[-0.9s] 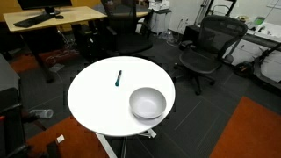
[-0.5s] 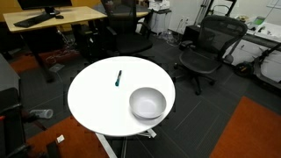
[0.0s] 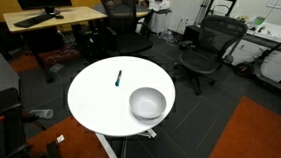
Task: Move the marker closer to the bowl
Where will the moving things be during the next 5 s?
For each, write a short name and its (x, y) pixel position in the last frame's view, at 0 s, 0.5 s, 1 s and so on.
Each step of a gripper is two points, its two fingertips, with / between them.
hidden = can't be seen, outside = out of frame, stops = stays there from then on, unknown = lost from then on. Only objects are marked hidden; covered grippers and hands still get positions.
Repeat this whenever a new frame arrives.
gripper: outside (39, 20)/(28, 14) (76, 39)/(61, 33) (97, 50)/(81, 45) (108, 57)/(93, 53) (117, 64)/(102, 60) (123, 70)/(109, 67) (125, 75)/(111, 73) (125, 77)/(112, 75) (122, 78)/(116, 77) (122, 77)/(119, 77)

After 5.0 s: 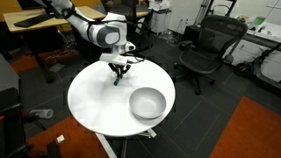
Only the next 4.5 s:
teal-capped marker: (119, 78) (124, 73) (132, 67) (140, 71) (143, 75) (143, 79) stops
gripper: (122, 77)/(119, 77) (128, 72)/(125, 71) (135, 67)/(133, 66) (143, 72)/(142, 70) (145, 76)/(144, 75) (146, 77)/(144, 71) (147, 66)/(142, 58) (140, 52)/(133, 44) (117, 42)/(109, 34) (94, 36)/(87, 28)

